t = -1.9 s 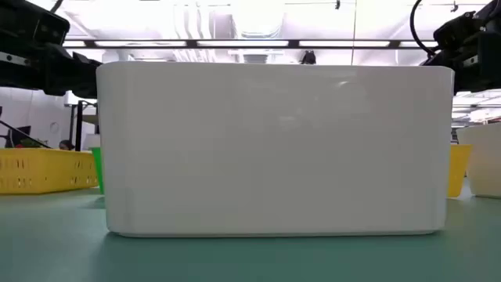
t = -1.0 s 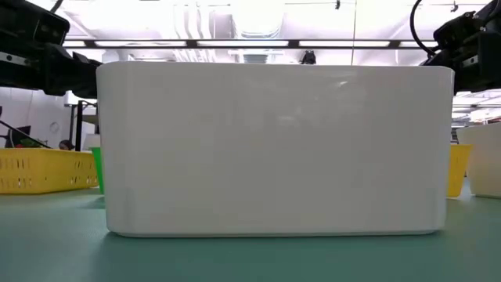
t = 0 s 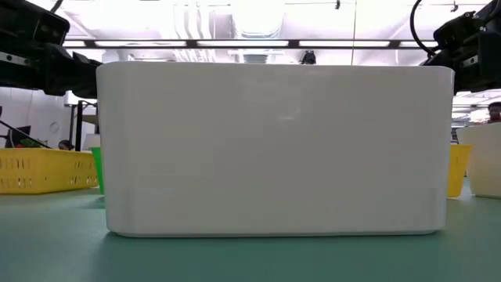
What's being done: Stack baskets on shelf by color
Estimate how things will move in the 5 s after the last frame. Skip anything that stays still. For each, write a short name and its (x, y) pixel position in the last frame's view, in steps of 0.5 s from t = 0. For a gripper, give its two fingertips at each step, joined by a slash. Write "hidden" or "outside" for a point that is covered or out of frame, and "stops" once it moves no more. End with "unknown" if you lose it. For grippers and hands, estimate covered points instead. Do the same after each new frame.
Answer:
robot's left gripper: (110, 81)/(110, 81) (110, 81)/(110, 81) (112, 82)/(112, 82) (116, 45)/(116, 45) outside outside outside outside stops
robot's right gripper: (379, 100)/(379, 100) (379, 100)/(379, 100) (379, 99)/(379, 99) (384, 92)/(384, 92) (393, 70)/(393, 70) (389, 67)/(389, 67) (377, 33)/(377, 33) (351, 30)/(351, 30) (313, 51)/(312, 52) (308, 50)/(308, 50) (298, 54)/(298, 54)

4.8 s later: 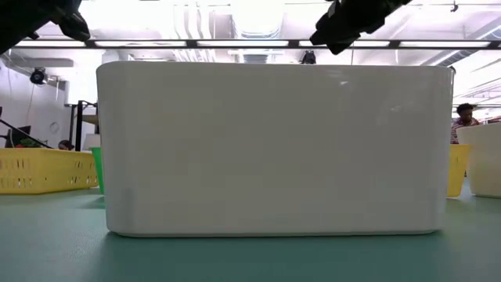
robot's right gripper: (302, 51)/(302, 51) (288, 65)/(288, 65) (262, 116)/(255, 119) (248, 162)/(244, 161) (243, 183)/(242, 182) (241, 138)/(241, 138) (228, 44)/(228, 44) (209, 48)/(209, 48) (209, 97)/(209, 97) (218, 106)/(218, 106) (219, 96)/(222, 94)

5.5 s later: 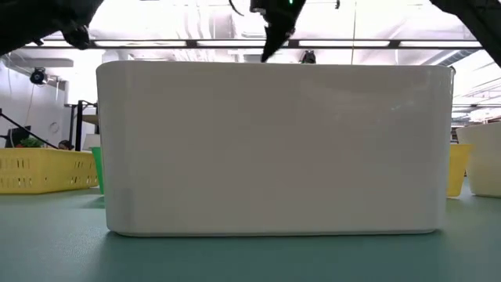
robot's left gripper: outside outside outside outside outside outside outside outside (103, 96)/(103, 96) (8, 113)/(2, 112) (27, 153)/(2, 155)
robot's right gripper: (260, 67)/(261, 67) (260, 109)/(260, 109) (248, 104)/(248, 104) (258, 81)/(258, 81) (284, 42)/(284, 42) (331, 37)/(331, 37) (366, 28)/(366, 28) (386, 17)/(385, 17) (386, 17)/(386, 17) (386, 23)/(386, 23) (386, 25)/(386, 25)

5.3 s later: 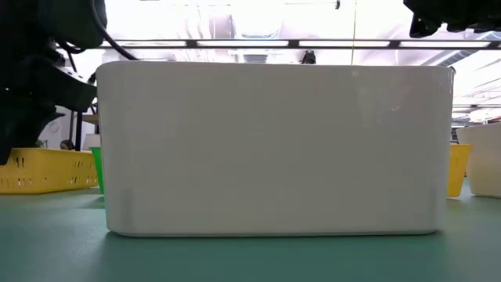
yellow perforated basket: (45, 170) (41, 151) (86, 61) (123, 59) (159, 57) (167, 80) hidden hidden hidden hidden hidden
robot's left gripper: (21, 163)/(7, 165) (28, 126)/(28, 126) (92, 25)/(92, 25) outside (176, 13)/(176, 13) (148, 52)/(148, 52) (160, 84)/(160, 84) (164, 90)/(164, 90) (169, 90)/(169, 91) (169, 91)/(168, 91) (181, 74)/(178, 76)

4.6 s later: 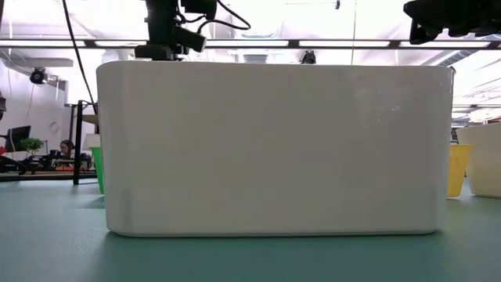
robot's left gripper: (170, 90)/(168, 92) (197, 66)/(196, 68) (227, 92)/(225, 96) (229, 76)/(229, 79) (228, 93)/(227, 96) (233, 92)/(233, 92) (236, 89)/(236, 90) (236, 89)/(236, 90) (200, 67)/(198, 68) (176, 91)/(173, 92) (177, 95)/(177, 96)

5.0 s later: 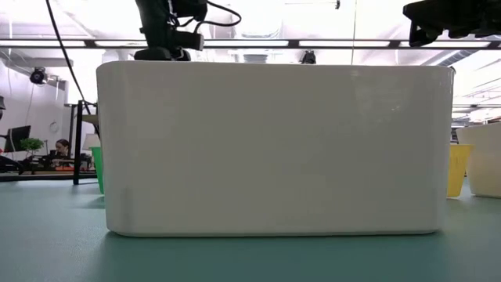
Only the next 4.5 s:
robot's left gripper: (177, 95)/(177, 96) (189, 93)/(189, 93) (191, 92)/(191, 92) (193, 92)/(192, 92) (185, 61)/(185, 61) outside outside (178, 66)/(171, 54) (254, 26)/(249, 8) (270, 65)/(261, 31)
robot's right gripper: (386, 36)/(386, 36) (386, 36)/(386, 36) (386, 36)/(386, 36) (386, 36)/(386, 36) (386, 36)/(386, 36) (386, 35)/(386, 35) (378, 39)/(377, 39) (375, 54)/(375, 54) stops

